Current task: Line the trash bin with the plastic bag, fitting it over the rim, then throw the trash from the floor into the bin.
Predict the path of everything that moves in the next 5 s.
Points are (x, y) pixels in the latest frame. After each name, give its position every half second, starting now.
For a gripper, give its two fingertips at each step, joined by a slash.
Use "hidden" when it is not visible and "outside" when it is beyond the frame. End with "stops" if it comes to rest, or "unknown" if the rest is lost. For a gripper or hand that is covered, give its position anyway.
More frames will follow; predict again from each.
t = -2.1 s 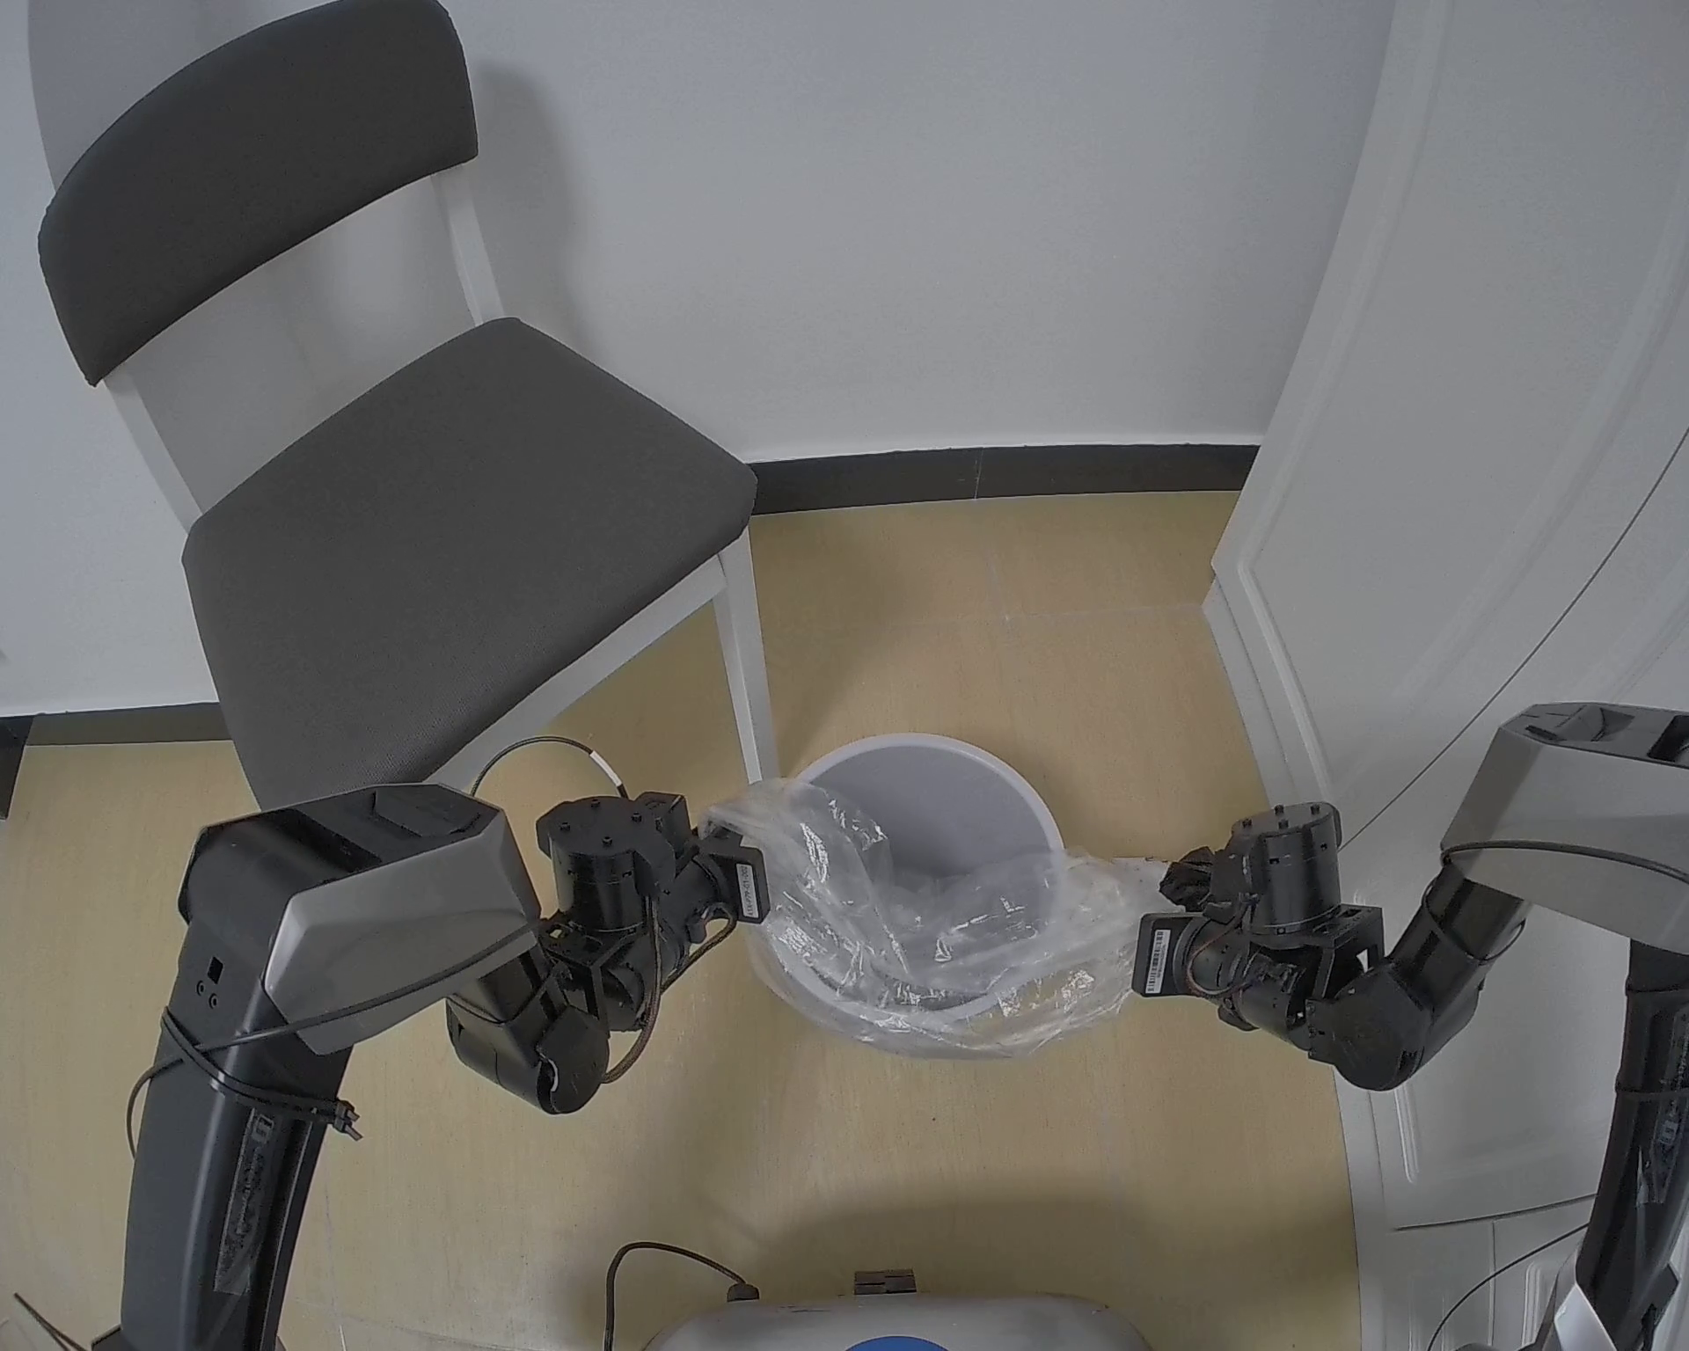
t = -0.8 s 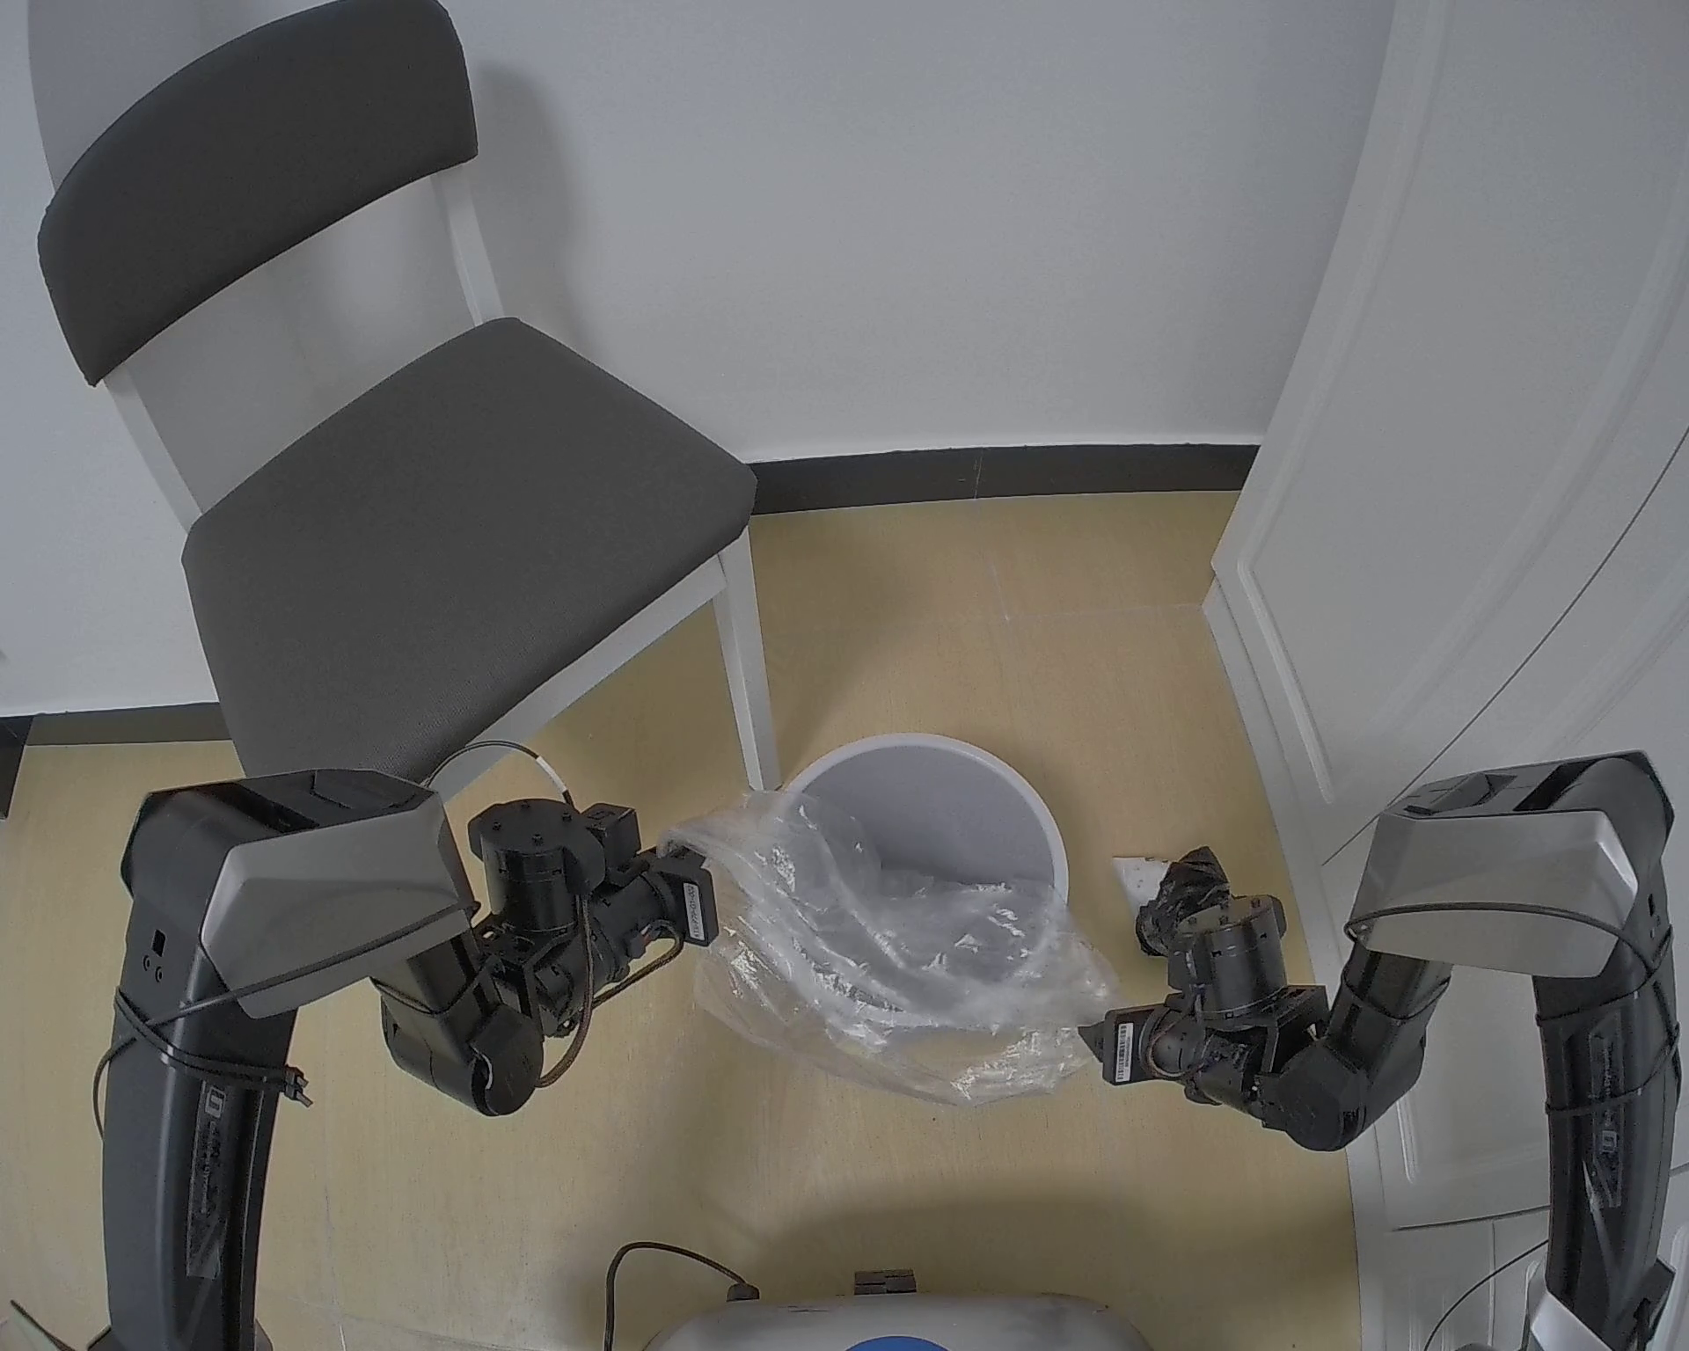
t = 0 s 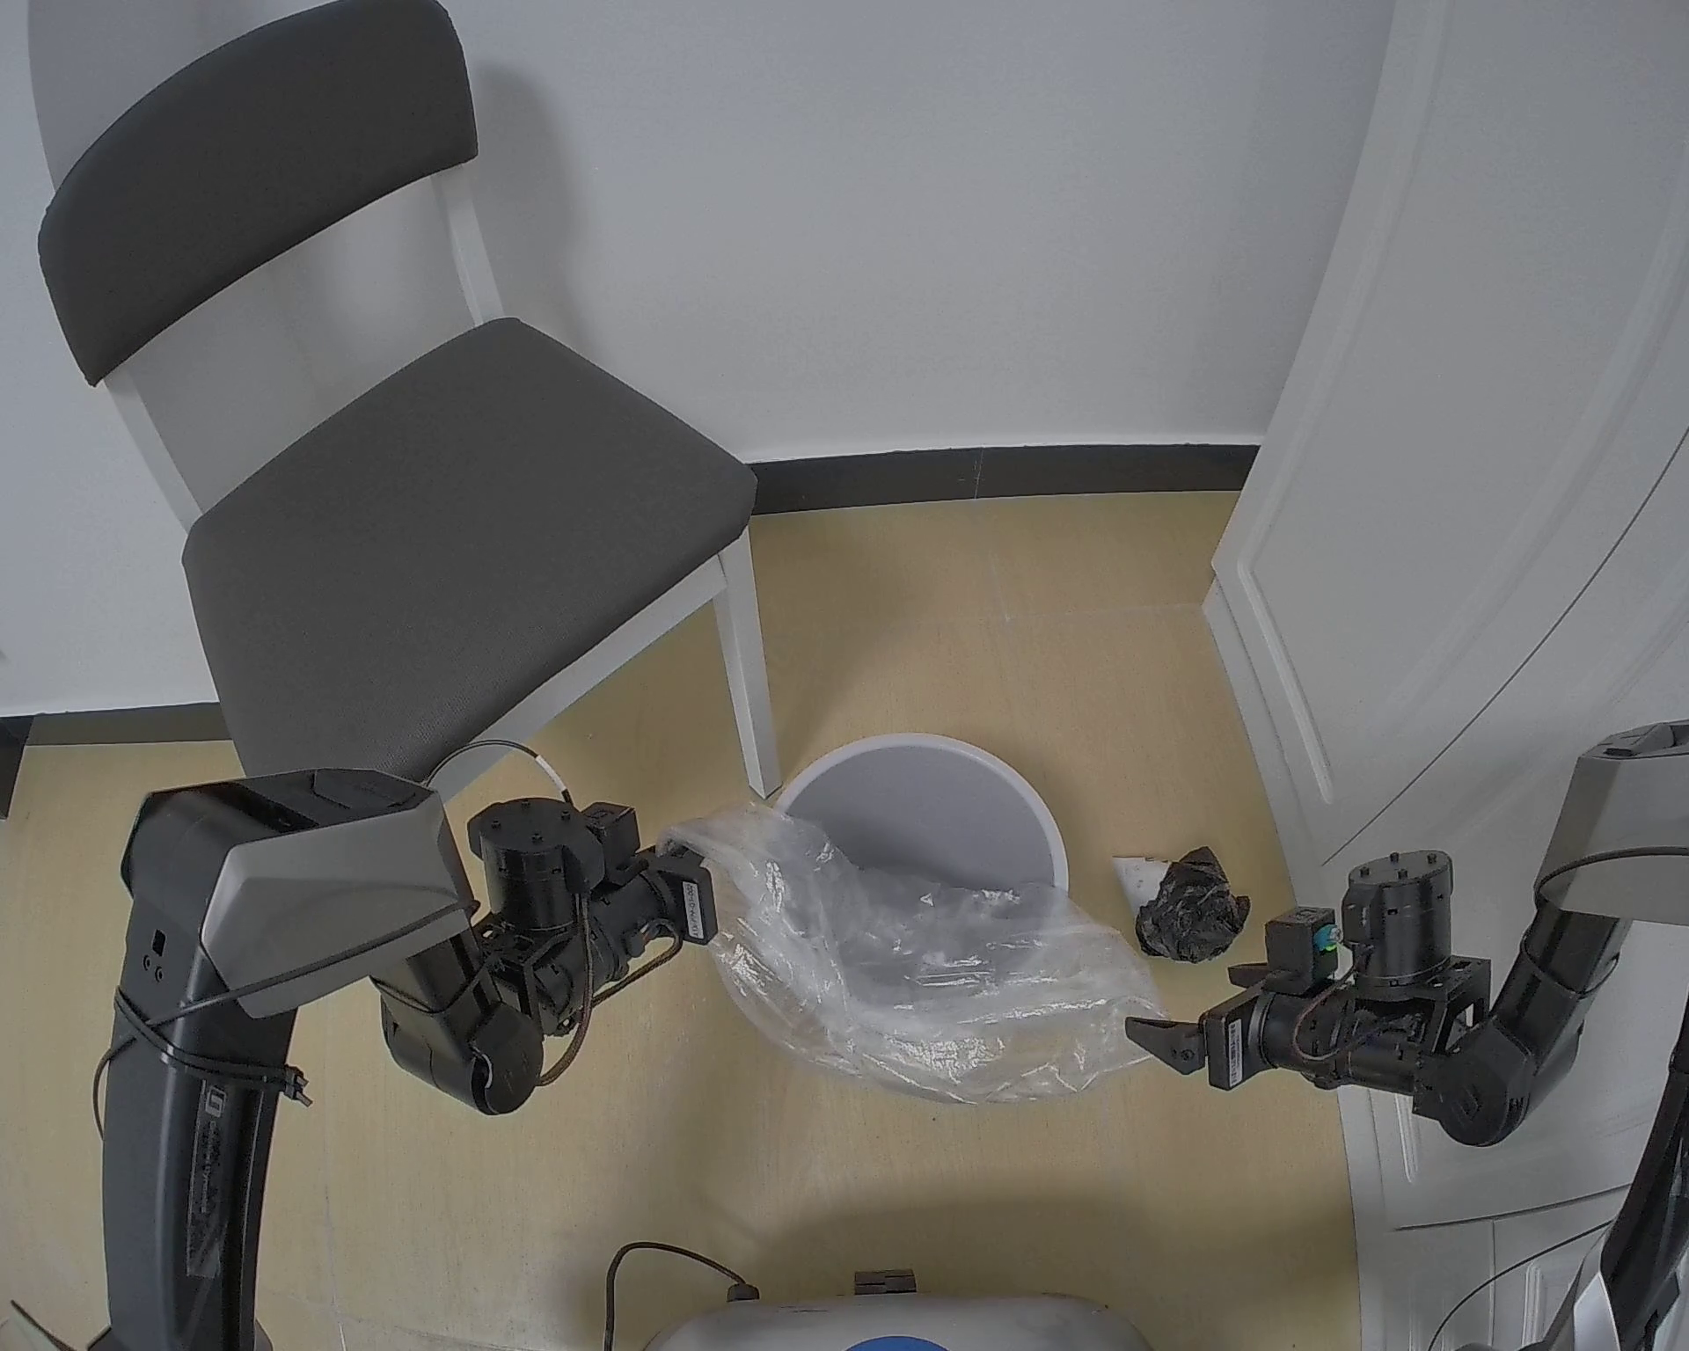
robot's left gripper: (697, 841)/(703, 842) (698, 844)/(704, 845) (681, 864)/(687, 865) (672, 857)/(678, 858) (676, 849)/(682, 850) (648, 824)/(654, 825) (680, 818)/(687, 819) (695, 818)/(701, 819) (705, 826)/(724, 828) (641, 833)/(756, 850) (636, 878)/(741, 910)
robot's right gripper: (1133, 1027)/(1231, 977) (1176, 1038)/(1232, 976) (1227, 1074)/(1255, 1012) (1222, 1076)/(1253, 1013) (1154, 994)/(1258, 920) (1223, 943)/(1351, 825) (1244, 948)/(1377, 819) (1212, 942)/(1345, 829) (1056, 991)/(1189, 907) (1050, 1004)/(1180, 919) (988, 1077)/(1115, 990)

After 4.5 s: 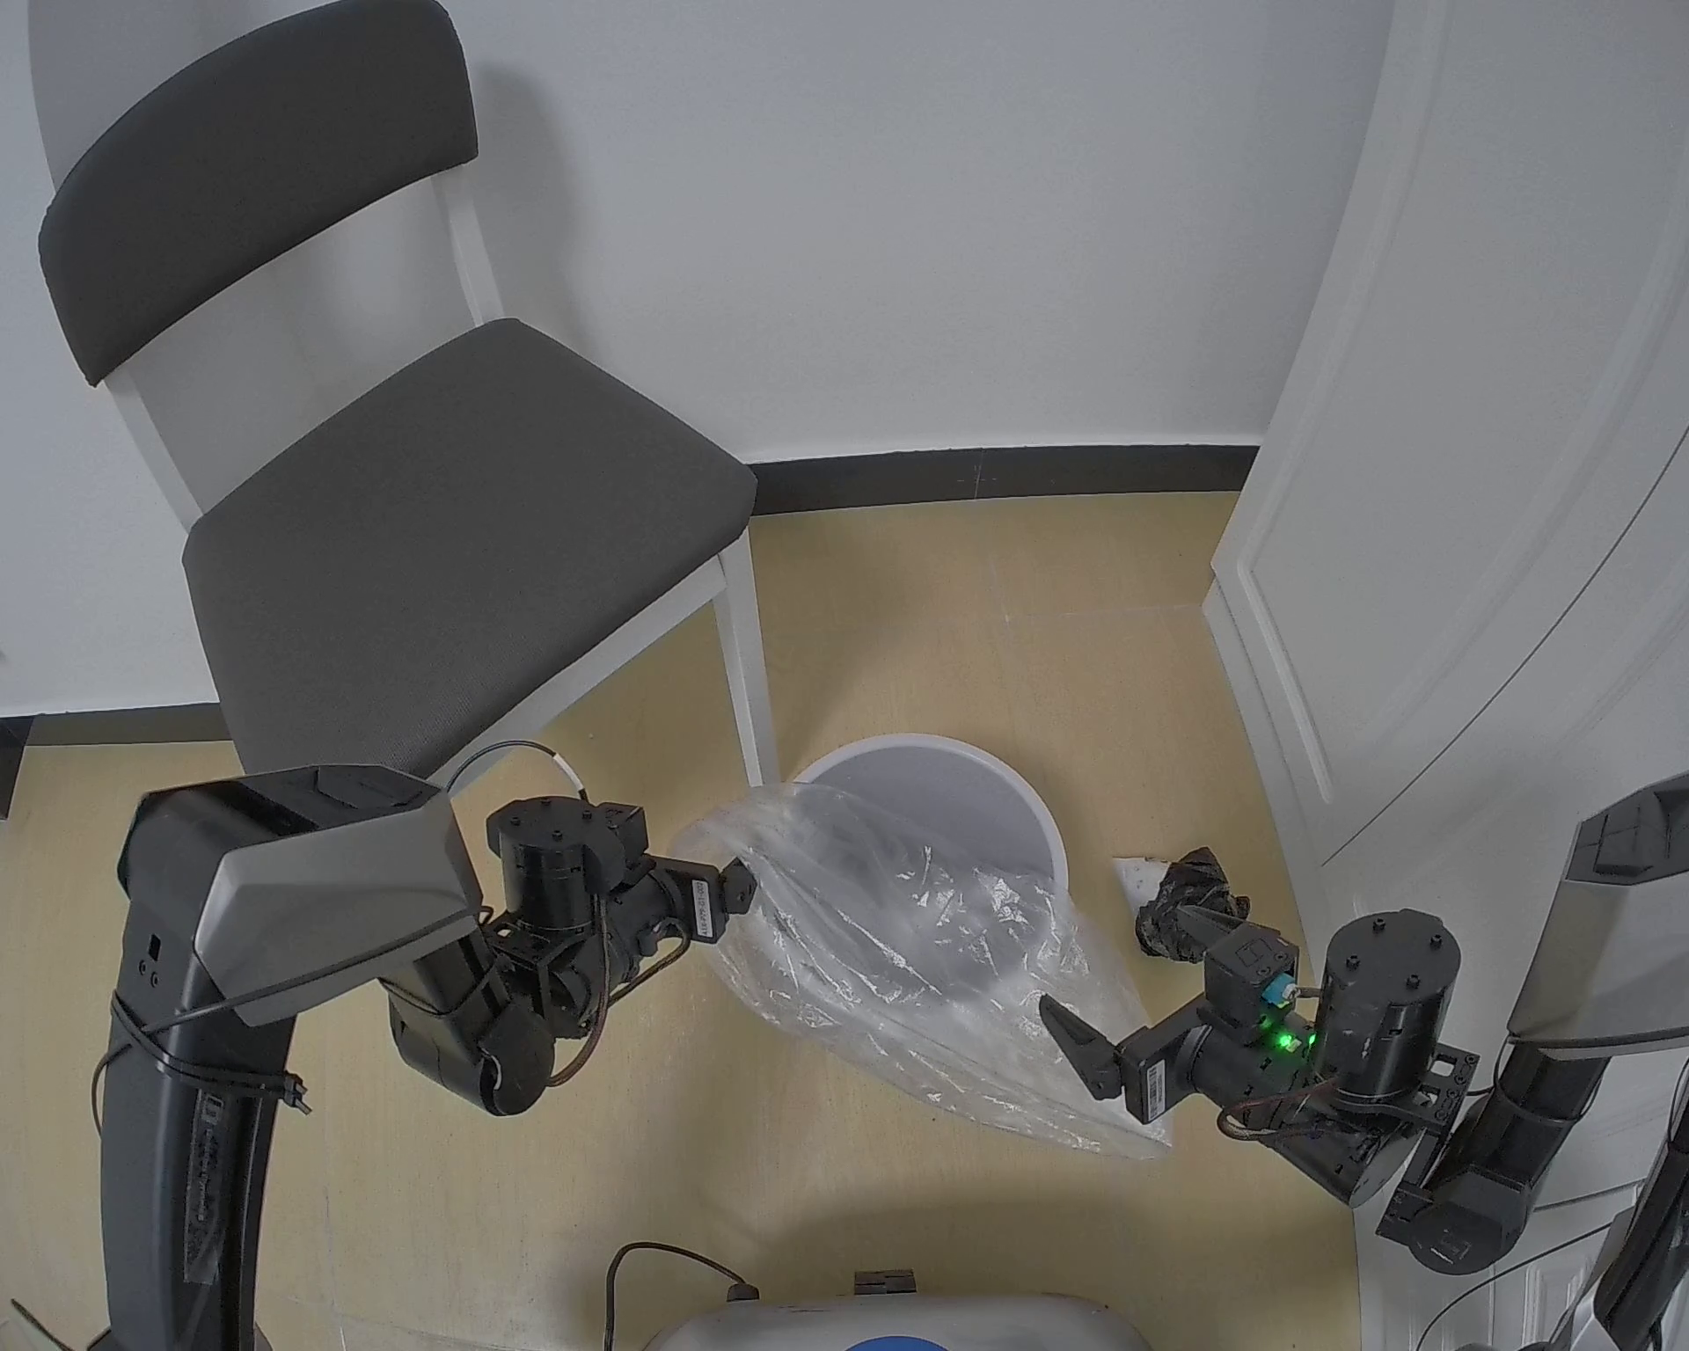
clear plastic bag: (911, 958) (906, 955) (902, 952) (896, 950) (893, 950) (889, 950) (901, 922) (914, 887) (919, 864) stops
robot's left gripper: (641, 833)/(756, 850) (636, 878)/(741, 910) (618, 870)/(722, 919) (584, 812)/(692, 866) (565, 791)/(677, 845) stops
robot's right gripper: (1050, 1004)/(1180, 919) (988, 1077)/(1115, 990) (945, 1038)/(1073, 943) (904, 1046)/(999, 919) (890, 1034)/(977, 913) (891, 1027)/(954, 944) (952, 866)/(958, 861) (1004, 716)/(1010, 712) (1017, 680)/(1022, 678) (1024, 662)/(1032, 658) (985, 699)/(1095, 648)

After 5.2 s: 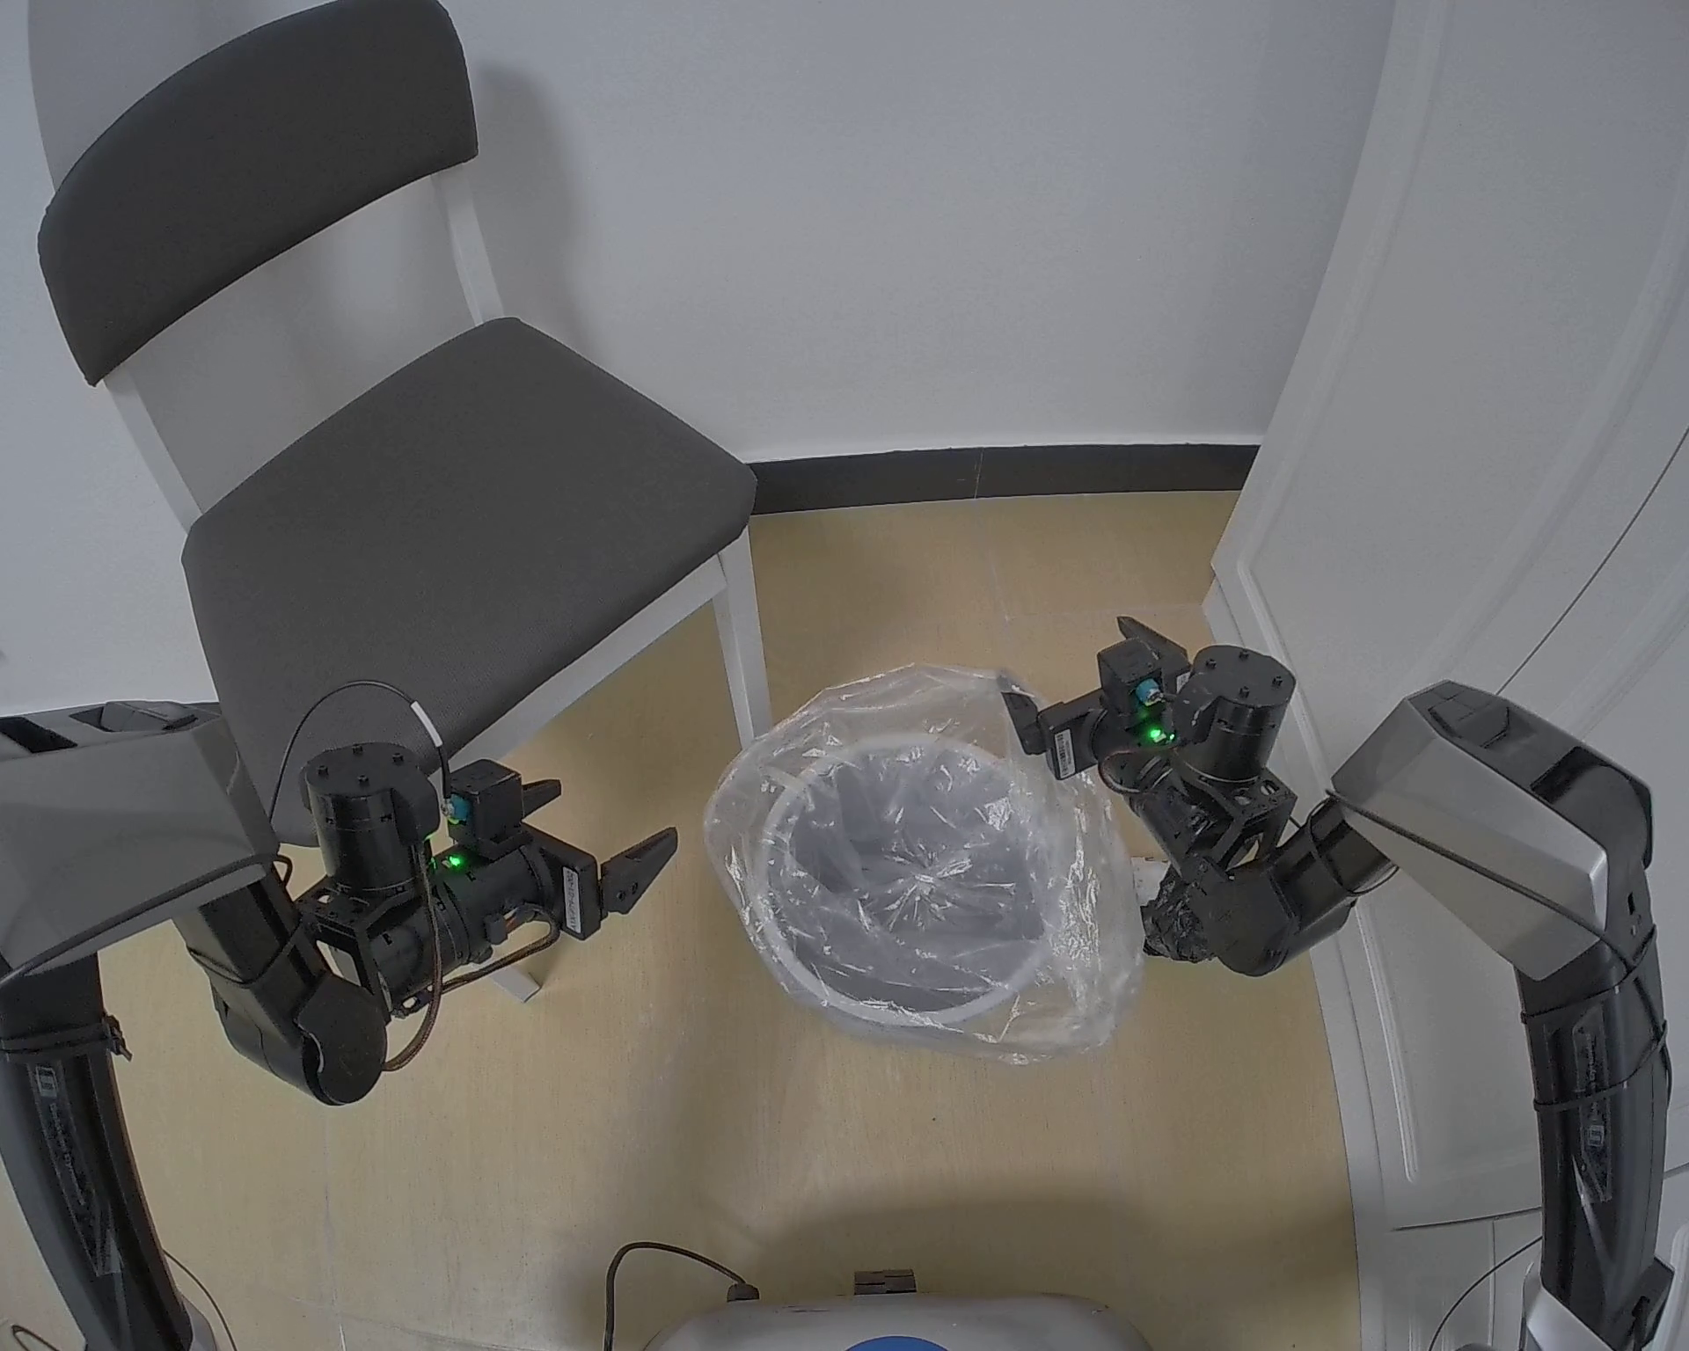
robot's left gripper: (558, 791)/(669, 839) (528, 768)/(642, 815) (532, 780)/(645, 828) (642, 805)/(756, 857) (782, 776)/(894, 825) (855, 691)/(972, 724) (839, 733)/(954, 749) (824, 729)/(944, 745) (717, 734)/(847, 776) (651, 715)/(778, 748) (644, 735)/(761, 765)
robot's right gripper: (1007, 677)/(1119, 627) (1047, 634)/(1163, 586) (992, 701)/(1105, 664) (986, 720)/(1088, 725) (981, 718)/(1085, 723) (942, 779)/(1053, 771) (968, 834)/(1083, 806) (1054, 772)/(1181, 725) (989, 842)/(1119, 759) (999, 828)/(1115, 742) (1092, 773)/(1205, 708)

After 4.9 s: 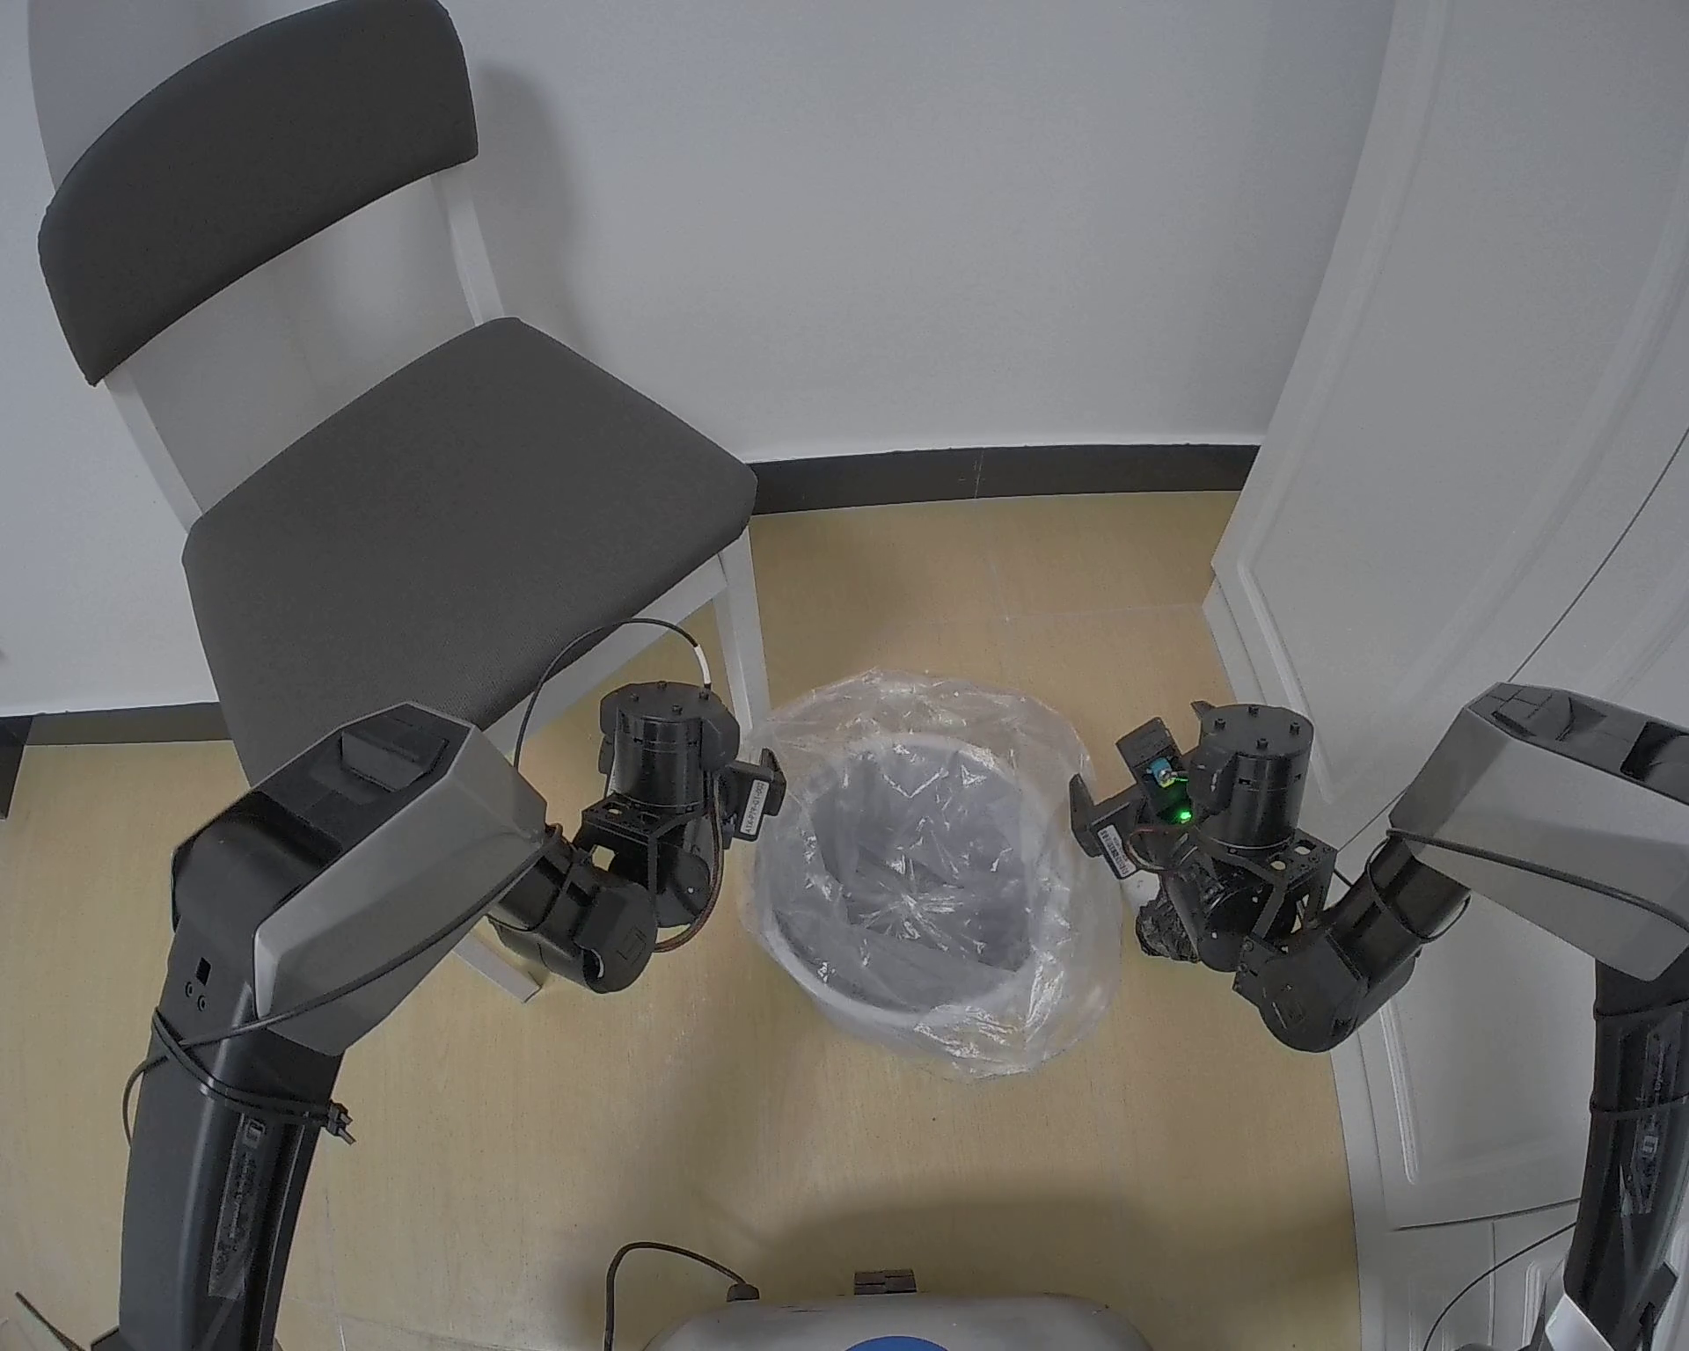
clear plastic bag: (929, 871) (928, 870) (927, 868) (925, 876) (922, 886) (921, 892) stops
robot's left gripper: (643, 730)/(762, 760) (642, 742)/(759, 772) (620, 724)/(735, 749) (609, 750)/(721, 776) (592, 772)/(705, 797) (579, 784)/(698, 811) (582, 816)/(703, 848) (602, 869)/(718, 905) (609, 874)/(721, 907) (582, 806)/(702, 834) (623, 789)/(738, 809)
robot's right gripper: (1082, 780)/(1195, 712) (1118, 772)/(1226, 723) (1101, 759)/(1210, 733) (1082, 804)/(1189, 777) (1086, 790)/(1195, 770) (1117, 800)/(1231, 777) (1094, 905)/(1211, 871) (1095, 956)/(1210, 919) (1088, 965)/(1196, 933) (1091, 969)/(1195, 943) (1089, 976)/(1194, 949)

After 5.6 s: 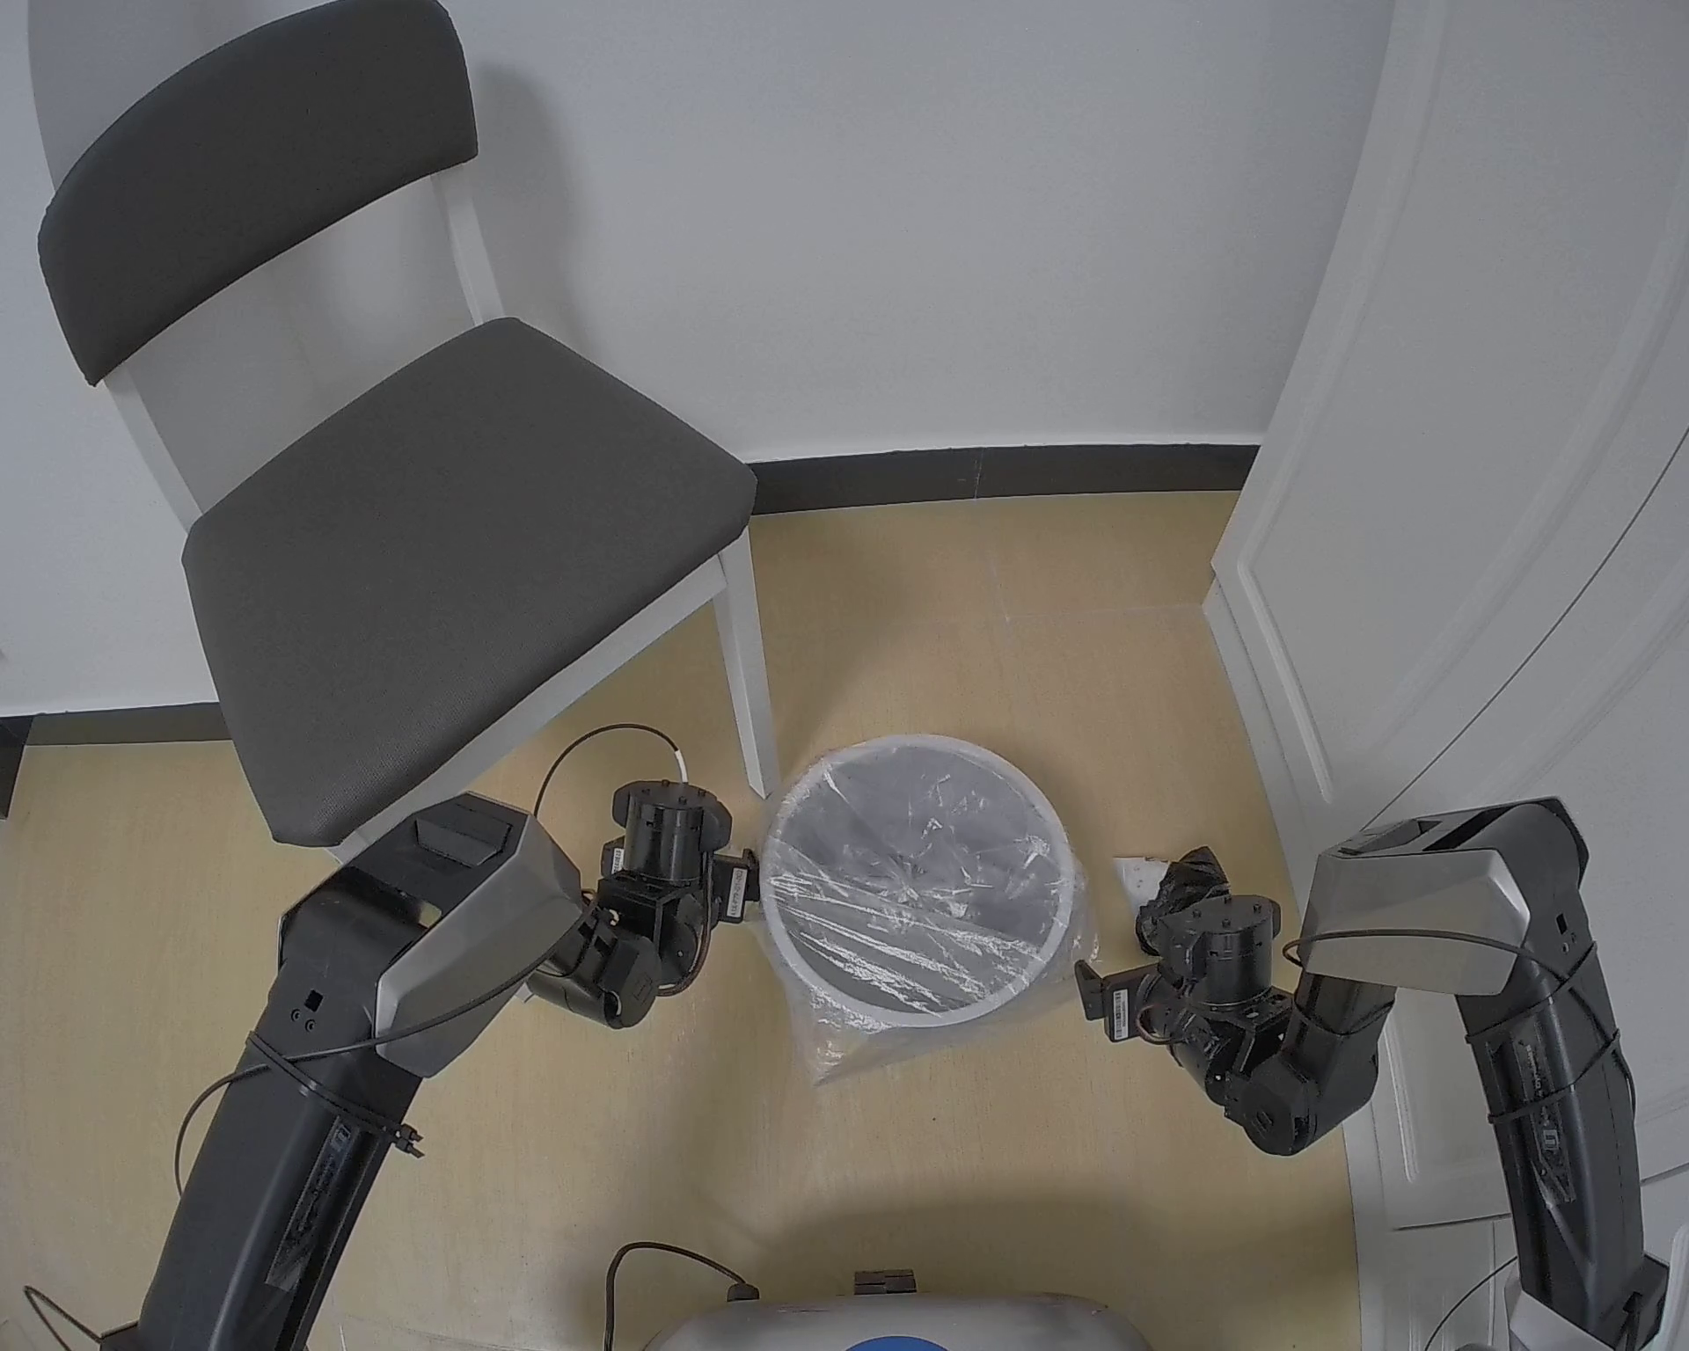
robot's left gripper: (638, 843)/(743, 860) (618, 864)/(726, 880) (627, 855)/(753, 883) (701, 793)/(842, 820) (655, 720)/(815, 738) (556, 627)/(727, 635) (534, 627)/(699, 643) (532, 633)/(697, 652) stops
robot's right gripper: (1085, 969)/(1189, 942) (1075, 959)/(1178, 933) (1123, 907)/(1227, 879) (1063, 872)/(1174, 857) (956, 884)/(1070, 848) (901, 861)/(1010, 843) (876, 915)/(978, 893) (883, 933)/(955, 916) (898, 944)/(904, 942) (850, 1027)/(856, 1025) (832, 1071)/(837, 1069)

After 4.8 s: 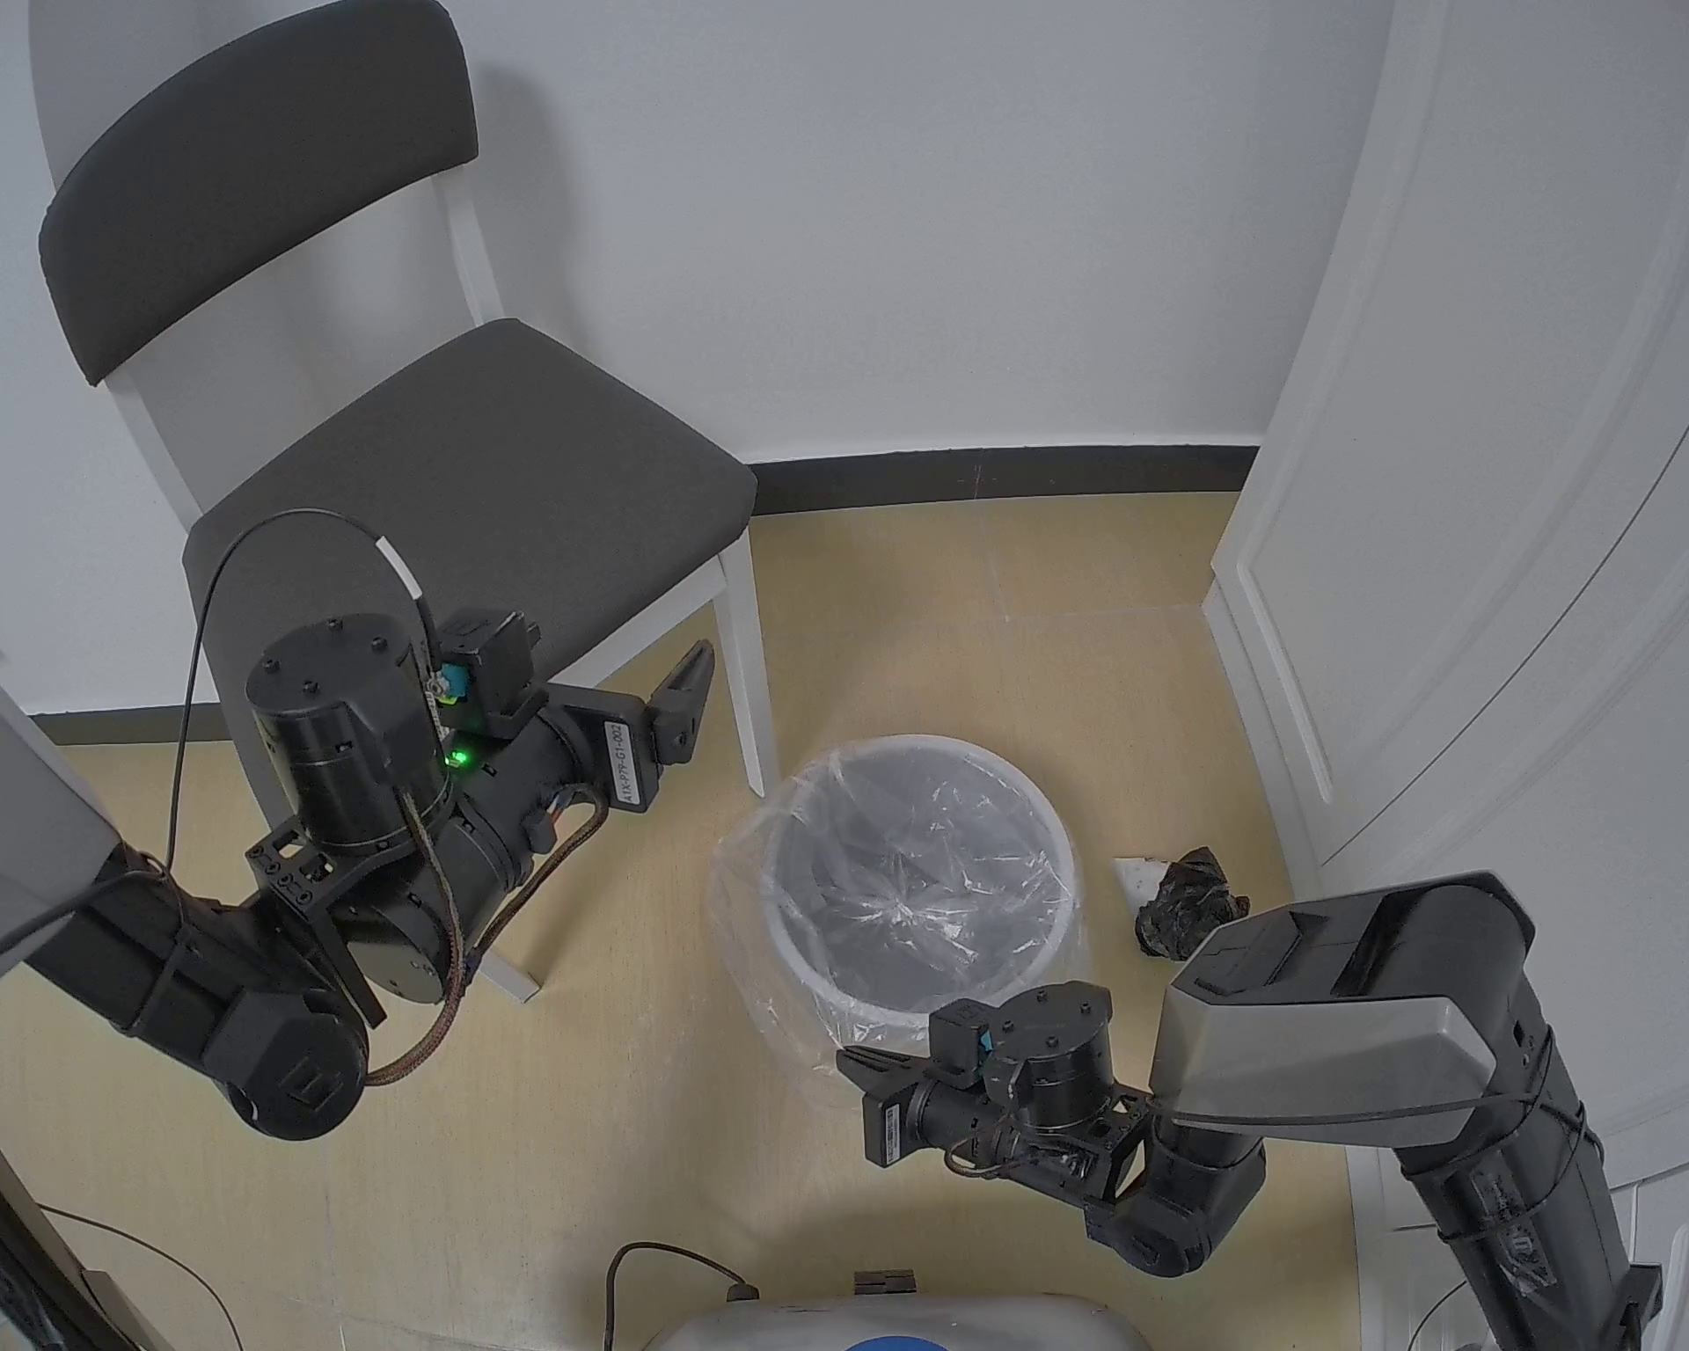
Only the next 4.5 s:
robot's left gripper: (536, 636)/(701, 657) (539, 639)/(704, 661) (538, 638)/(703, 660) (537, 637)/(703, 658) (571, 709)/(735, 753) (615, 816)/(765, 894) (612, 863)/(751, 949) (603, 862)/(740, 947) (616, 879)/(747, 957) (629, 883)/(743, 945)
robot's right gripper: (843, 1060)/(848, 1057) (824, 1081)/(829, 1078) (777, 1119)/(879, 1068) (780, 1123)/(884, 1071) (781, 1078)/(902, 993) (1091, 847)/(1197, 787) (1118, 902)/(1208, 839) (1062, 916)/(1154, 867) (1043, 954)/(1134, 905) (1089, 881)/(1184, 833)

